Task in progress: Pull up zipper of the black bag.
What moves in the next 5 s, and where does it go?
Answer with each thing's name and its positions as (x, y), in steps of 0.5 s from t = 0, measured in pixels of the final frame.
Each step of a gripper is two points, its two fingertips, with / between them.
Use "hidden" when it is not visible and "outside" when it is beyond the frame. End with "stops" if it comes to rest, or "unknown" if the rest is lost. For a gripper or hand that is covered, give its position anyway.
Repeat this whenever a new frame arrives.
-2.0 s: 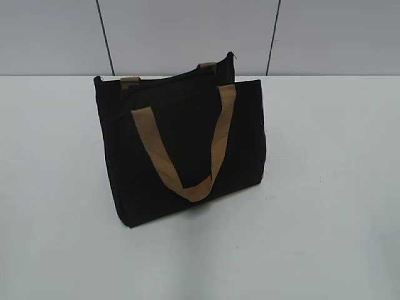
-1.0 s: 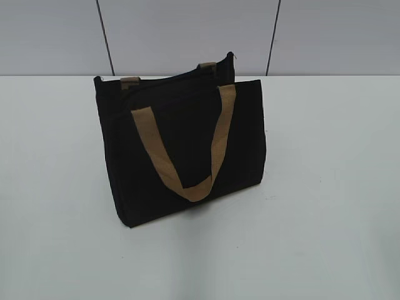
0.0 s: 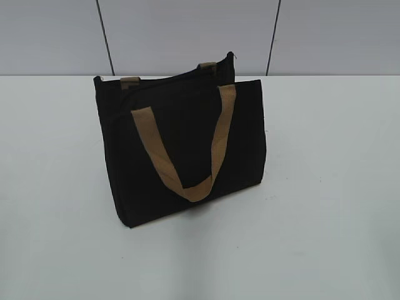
robot's left gripper: outside outside outside outside (32, 122)/(52, 142) (75, 140)/(88, 162) (101, 155)/(109, 178) (114, 159)/(122, 182) (118, 149)/(124, 166) (117, 157)/(123, 172) (119, 164)/(121, 167)

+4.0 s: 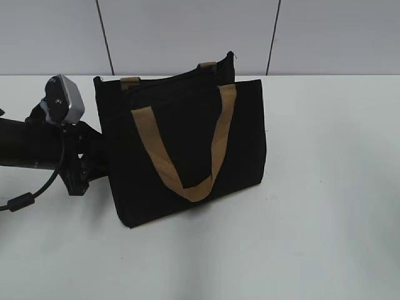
metal zipper pull with ring: hidden hidden hidden (86, 105) (102, 97) (112, 94) stops
robot's left gripper: (118, 149)/(124, 166) (117, 157)/(123, 172) (119, 164)/(121, 167) (90, 128)/(92, 131) (60, 73)/(63, 78) (61, 60)/(65, 65) stops
robot's right gripper: outside outside outside outside outside outside (186, 30)/(193, 10) (115, 74)/(125, 54) (118, 97)/(127, 79) (118, 100)/(127, 83) (116, 98)/(124, 84)

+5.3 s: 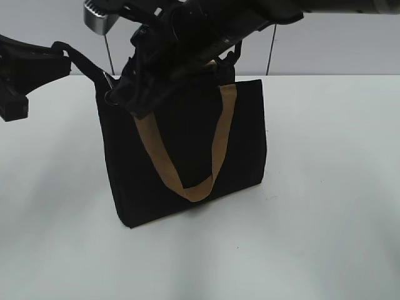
metal zipper pull with ring: (113, 92) (113, 89) (115, 89) (128, 87) (154, 82) (186, 71) (209, 68) (222, 71) (219, 77) stops
robot's left gripper: (61, 61)/(65, 64) (60, 65)/(63, 68) (49, 110)/(51, 114) (37, 126)/(39, 131) (38, 130)/(40, 134) (22, 135)/(24, 139) (23, 136)/(25, 140) (23, 131)/(30, 141) (16, 116)/(40, 143) outside/(17, 139) outside
robot's right gripper: (117, 98)/(123, 87) (120, 94)/(120, 94) (127, 92)/(127, 92) (149, 87)/(149, 87) (173, 79)/(173, 79) (204, 67)/(204, 67) (243, 59)/(243, 59) (248, 57)/(261, 48) (254, 62)/(269, 47) (322, 84)/(337, 64) (365, 51)/(395, 37)

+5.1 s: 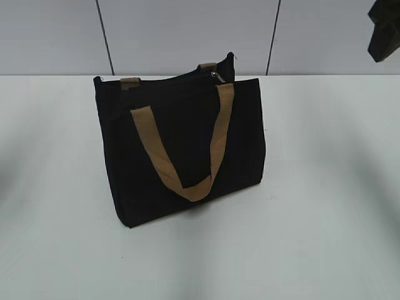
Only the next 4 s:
robot's right gripper: (376, 57)/outside outside outside outside outside stops

